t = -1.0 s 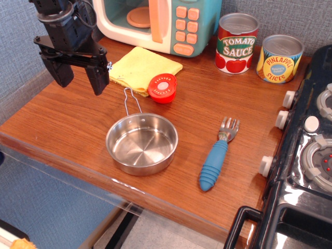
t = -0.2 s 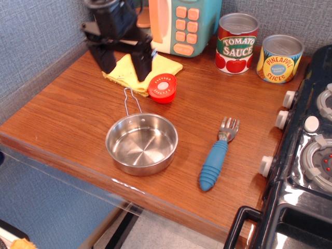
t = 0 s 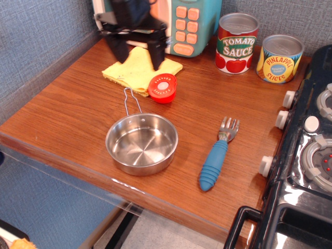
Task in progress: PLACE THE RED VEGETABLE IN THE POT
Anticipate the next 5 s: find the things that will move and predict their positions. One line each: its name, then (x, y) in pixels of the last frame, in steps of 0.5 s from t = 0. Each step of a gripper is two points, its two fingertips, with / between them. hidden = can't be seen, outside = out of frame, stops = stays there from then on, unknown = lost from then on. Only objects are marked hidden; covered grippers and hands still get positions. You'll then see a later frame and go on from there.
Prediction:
black robot gripper: (122, 62)/(157, 70) (139, 66)/(173, 74) (146, 84)/(179, 93) (151, 91)/(182, 99) (156, 88)/(184, 95) (156, 81)/(175, 86) (151, 77)/(181, 84) (144, 73)/(177, 80) (143, 84)/(176, 93) (151, 86)/(182, 95) (152, 93)/(182, 102)

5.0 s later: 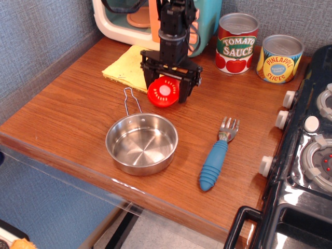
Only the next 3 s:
red toy tomato half: (163, 92) (163, 96) (173, 72) (146, 89) (130, 114) (148, 135) (145, 136)
black robot gripper: (152, 93)/(182, 102) (152, 99)/(181, 108) (161, 75)/(193, 83) (134, 92)/(169, 102) (121, 117)/(154, 128) (124, 113)/(155, 128) (127, 99)/(159, 114)

